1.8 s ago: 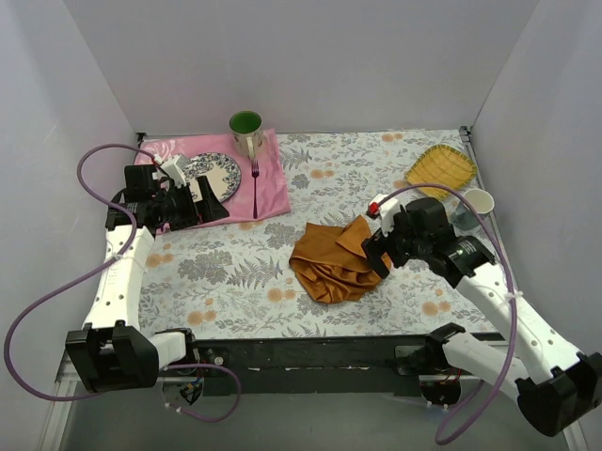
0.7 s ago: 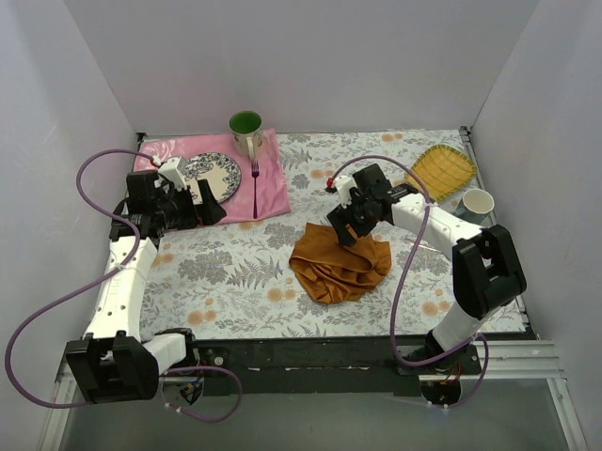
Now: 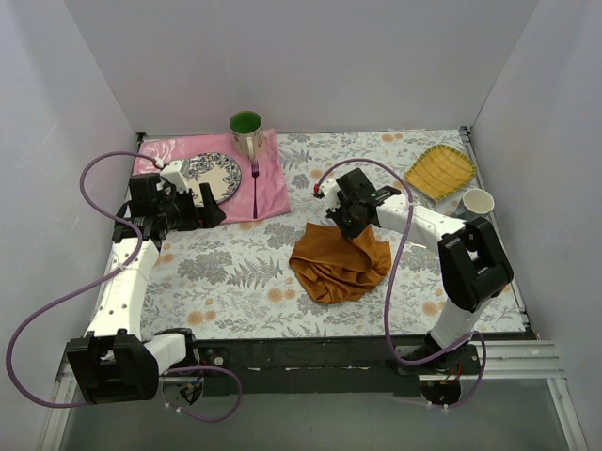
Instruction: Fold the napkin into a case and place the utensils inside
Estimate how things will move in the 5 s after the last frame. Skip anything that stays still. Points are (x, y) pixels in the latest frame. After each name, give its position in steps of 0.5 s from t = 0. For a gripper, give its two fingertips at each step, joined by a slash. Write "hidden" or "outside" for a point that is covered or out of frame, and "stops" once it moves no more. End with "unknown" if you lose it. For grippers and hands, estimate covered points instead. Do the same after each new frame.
orange-brown cloth napkin: (339, 262) (339, 262) (343, 246) (353, 242) (361, 239) (361, 239) (364, 223) (363, 193) (351, 191) (340, 214) (329, 237)
robot's left gripper: (195, 217)/(225, 214) (198, 217)/(227, 216) (256, 246)/(276, 262) (289, 254)/(303, 262) (300, 251)/(309, 254) (302, 244)/(309, 244) (310, 208)/(311, 209) (282, 161)/(283, 163) (240, 161)/(242, 164) (251, 162)/(253, 165) (245, 181)/(246, 182)
robot's right gripper: (344, 235)/(344, 235) (345, 233)/(345, 233) (390, 164)/(390, 164) (415, 159)/(415, 159) (413, 158)/(413, 158) (410, 159)/(410, 159) (421, 143)/(421, 143) (466, 96)/(466, 96) (528, 106)/(528, 106) (455, 127)/(455, 127) (395, 171)/(395, 171)

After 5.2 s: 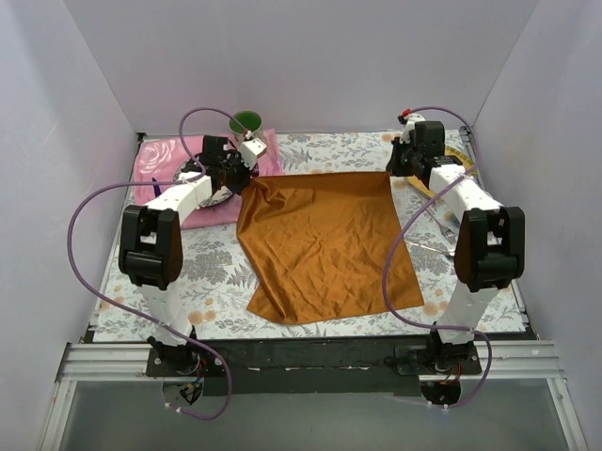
orange-brown cloth napkin: (325, 246) (326, 249) (326, 247) (326, 249) (326, 249) (326, 249) (326, 249) (322, 253) (316, 263) stops
robot's left gripper: (247, 182)/(249, 183) (253, 190)/(254, 191) (256, 185)/(258, 186) (222, 198)/(235, 219) (261, 303)/(256, 326) (262, 303)/(258, 322) (258, 313)/(257, 316) (246, 321)/(245, 323) (245, 314)/(240, 328) (232, 175)/(247, 182) (233, 178)/(249, 182)
robot's right gripper: (389, 167)/(389, 167) (395, 165)/(395, 165) (394, 169)/(394, 169) (404, 204)/(423, 181) (414, 316)/(405, 287) (418, 309)/(413, 298) (412, 302)/(412, 302) (410, 294)/(410, 294) (398, 272)/(397, 249) (376, 164)/(388, 154) (387, 199)/(400, 193)

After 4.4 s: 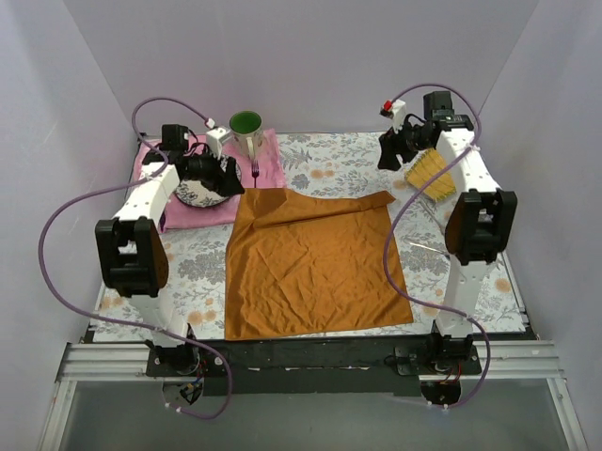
robot's left gripper: (231, 181)/(245, 191) (234, 176)/(249, 179) (245, 185)/(256, 191) (246, 186)/(256, 192) (247, 187)/(254, 192) (246, 185)/(255, 192) (250, 188)/(253, 190) (250, 189)/(252, 190) (244, 187)/(253, 192) (244, 190)/(255, 194) (247, 189)/(251, 191)
robot's right gripper: (378, 167)/(388, 155) (385, 200)/(398, 194) (388, 196)/(400, 194) (390, 201)/(393, 200) (389, 202)/(389, 202) (390, 201)/(390, 201) (391, 199)/(391, 199) (390, 189)/(390, 189) stops

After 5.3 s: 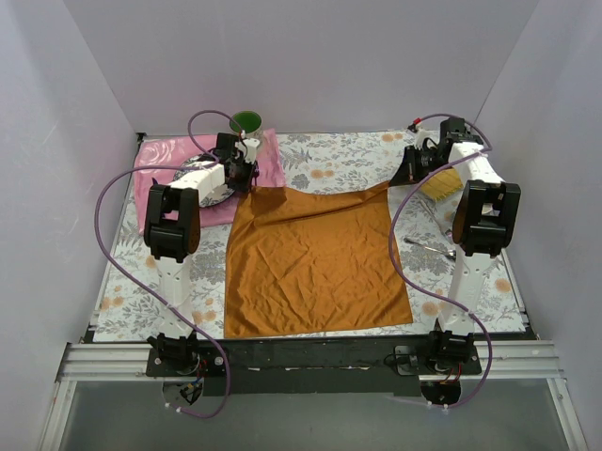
orange-brown cloth napkin: (316, 261) (316, 258) (315, 257) (315, 265) (316, 282) (316, 286) (316, 287) (316, 287) (314, 263) (313, 252) (313, 252)
robot's left gripper: (247, 188)/(251, 190) (246, 183)/(248, 184) (235, 174)/(237, 174) (238, 204)/(239, 206) (231, 286)/(231, 289) (230, 297)/(231, 307) (230, 255)/(236, 270) (244, 271)/(247, 275) (242, 243)/(247, 247) (242, 257)/(247, 270) (238, 267)/(244, 282)
robot's right gripper: (390, 184)/(390, 184) (388, 177)/(388, 177) (385, 172)/(385, 172) (388, 201)/(388, 201) (408, 268)/(408, 268) (411, 289)/(412, 289) (405, 239)/(409, 232) (382, 251)/(383, 250) (374, 220)/(376, 218) (392, 243)/(398, 236) (401, 263)/(411, 260)

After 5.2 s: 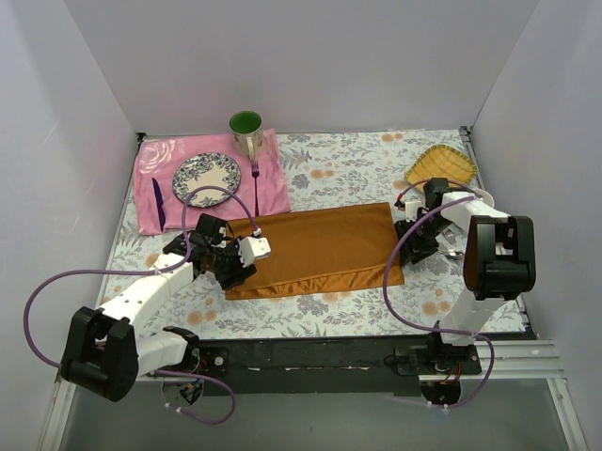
robot's left gripper: (238, 267)/(243, 282) (238, 264)/(243, 279) (236, 264)/(242, 279) (237, 277)/(239, 292) (234, 283)/(235, 296) (236, 283)/(236, 291) (236, 282)/(236, 294) (236, 286)/(236, 290) (235, 281)/(236, 283) (230, 275)/(230, 278) (226, 272)/(226, 274)
robot's right gripper: (401, 264)/(412, 262) (401, 263)/(408, 261) (401, 259)/(401, 259) (400, 260)/(400, 260) (398, 260)/(398, 260) (397, 260)/(397, 260) (396, 259)/(396, 259) (396, 258)/(396, 258) (396, 256)/(396, 256) (399, 261)/(399, 261) (397, 263)/(397, 263)

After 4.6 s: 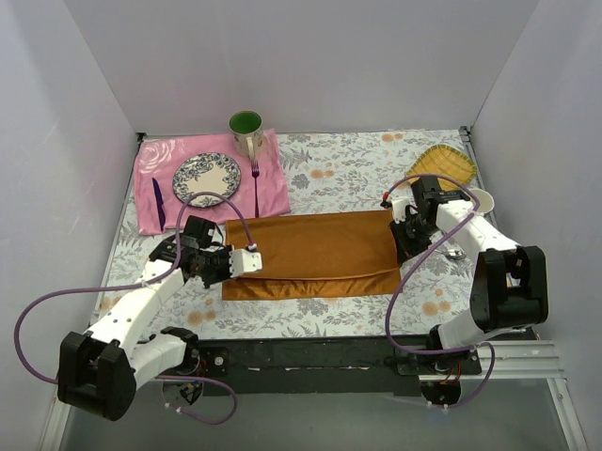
robot's left gripper: (228, 274)/(229, 277) (225, 273)/(225, 275) (226, 284)/(226, 286) (226, 273)/(226, 276) (222, 280)/(222, 282) (224, 282)/(224, 295) (239, 239)/(255, 265) (257, 217)/(278, 222) (239, 231)/(254, 238) (239, 273)/(242, 283) (244, 283)/(246, 296)
robot's right gripper: (399, 262)/(399, 262) (397, 264)/(397, 264) (395, 280)/(395, 280) (397, 266)/(397, 266) (403, 280)/(403, 280) (392, 288)/(404, 276) (370, 250)/(385, 236) (342, 230)/(356, 222) (358, 252)/(364, 248) (375, 276)/(377, 274) (380, 252)/(383, 248)

